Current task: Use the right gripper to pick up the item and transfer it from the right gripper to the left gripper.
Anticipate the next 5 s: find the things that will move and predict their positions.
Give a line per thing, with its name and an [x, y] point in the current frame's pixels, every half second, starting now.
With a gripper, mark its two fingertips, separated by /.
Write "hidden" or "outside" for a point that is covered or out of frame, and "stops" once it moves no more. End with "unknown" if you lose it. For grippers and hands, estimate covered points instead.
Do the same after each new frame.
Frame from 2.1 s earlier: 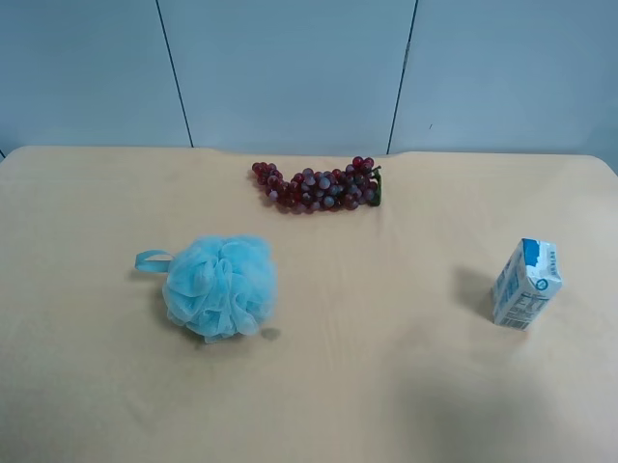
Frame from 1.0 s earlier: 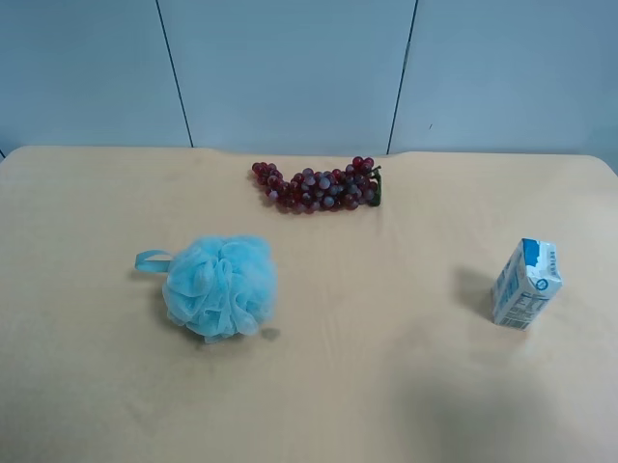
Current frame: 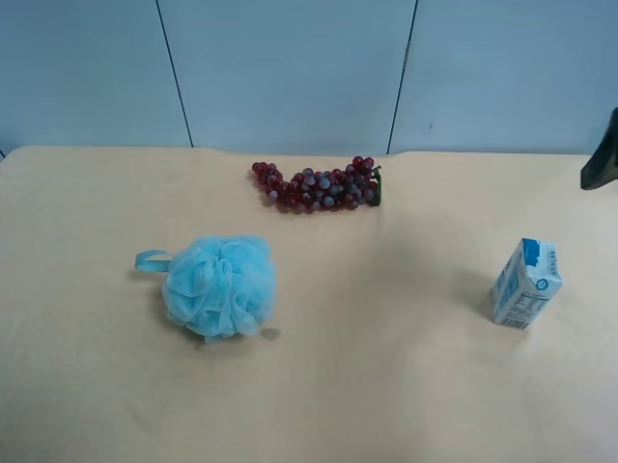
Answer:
right gripper: [583, 187]/[616, 209] [537, 218]/[612, 240] [507, 237]/[600, 258] [496, 284]/[587, 305] [488, 279]/[576, 302] [485, 274]/[567, 298] [488, 274]/[561, 295] [494, 275]/[555, 290] [501, 277]/[548, 286] [507, 279]/[548, 285] [509, 284]/[548, 288]

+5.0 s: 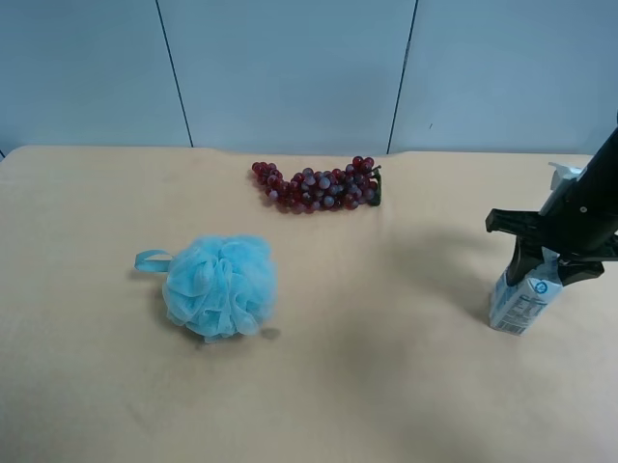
blue and white milk carton: [526, 289] [492, 262] [457, 235] [422, 208] [384, 210] [345, 212] [326, 210] [321, 204] [319, 202] [317, 199] [311, 196]
right gripper: [509, 284]/[548, 288] [479, 253]/[513, 262] [450, 223]/[477, 236] [420, 192]/[442, 209] [385, 193]/[406, 211] [349, 194]/[369, 215] [331, 191]/[351, 213] [328, 184]/[347, 209] [326, 183]/[345, 207] [324, 182]/[343, 206] [319, 179]/[337, 204]

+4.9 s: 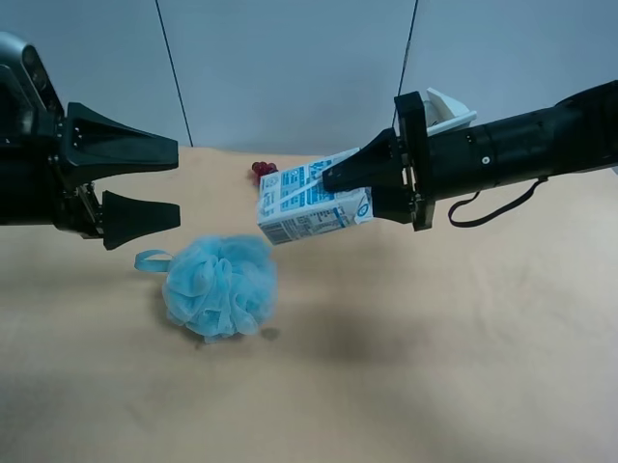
blue and white milk carton: [315, 198] [291, 187] [274, 181] [267, 183] [260, 185] [257, 186] [256, 185] [256, 184] [256, 179] [256, 178] [262, 181]
left gripper: [178, 155]/[180, 216] [197, 160]/[196, 223] [213, 162]/[209, 226] [225, 158]/[219, 223] [238, 155]/[228, 220] [247, 159]/[234, 219] [253, 168]/[239, 218] [258, 173]/[242, 215] [257, 173]/[244, 207] [257, 171]/[244, 204] [258, 172]/[245, 202]
right gripper: [323, 180]/[341, 205] [301, 171]/[319, 198] [285, 166]/[304, 195] [278, 168]/[297, 196] [271, 171]/[291, 198] [268, 171]/[289, 198] [268, 171]/[289, 198] [268, 170]/[289, 197] [268, 167]/[289, 196] [268, 165]/[289, 196] [264, 156]/[292, 202]

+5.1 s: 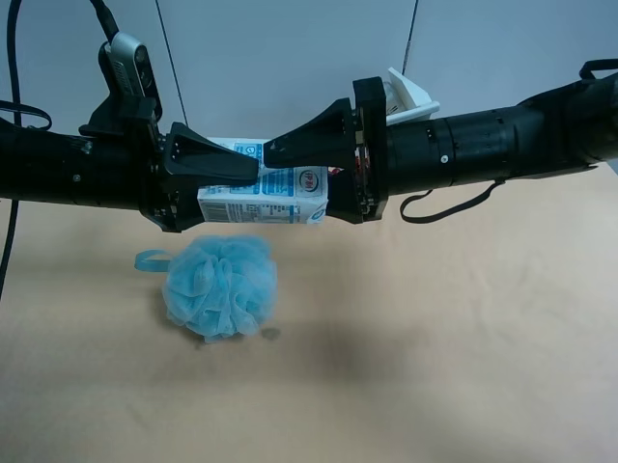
blue and white milk carton: [263, 181] [267, 189] [267, 194] [267, 186] [268, 177] [234, 174] [184, 174] [135, 173] [106, 166] stops
left gripper: [258, 172]/[245, 202] [258, 178]/[246, 205] [258, 183]/[245, 210] [258, 174]/[247, 201] [258, 166]/[248, 193] [230, 167]/[216, 187] [188, 172]/[170, 181] [147, 176]/[124, 176] [119, 169]/[96, 170] stops
right gripper: [264, 154]/[293, 204] [261, 153]/[296, 210] [282, 211]/[326, 236] [338, 226]/[384, 226] [424, 199]/[483, 201] outside outside outside outside outside outside

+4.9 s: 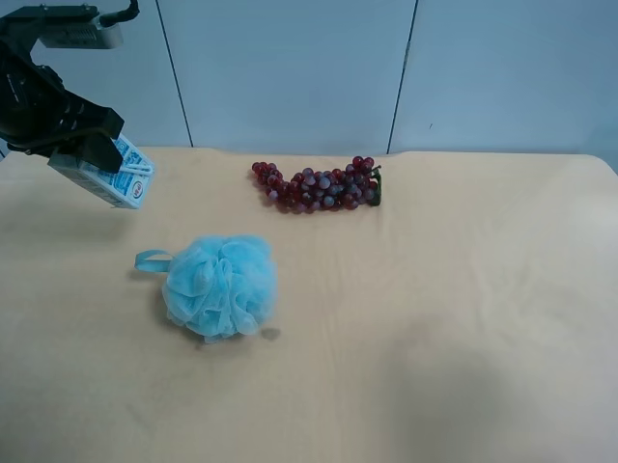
blue and white milk carton: [102, 167] [102, 168] [101, 170] [92, 174] [79, 198] [69, 220] [70, 234] [75, 246] [78, 245] [82, 249] [82, 249]
left gripper: [118, 171]/[95, 172] [117, 172]/[93, 173] [115, 173]/[92, 174] [107, 178]/[84, 178] [93, 201]/[69, 199] [83, 222]/[57, 218] [84, 235]/[57, 231] [89, 247]/[61, 241] [97, 244]/[56, 240] [111, 240]/[44, 238] [74, 180]/[16, 176]

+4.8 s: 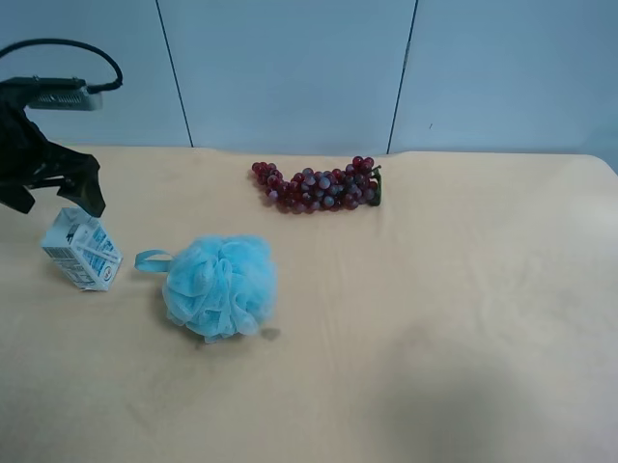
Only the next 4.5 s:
left gripper: [99, 215]/[28, 211] [38, 131]/[0, 127] outside outside outside outside outside outside outside outside

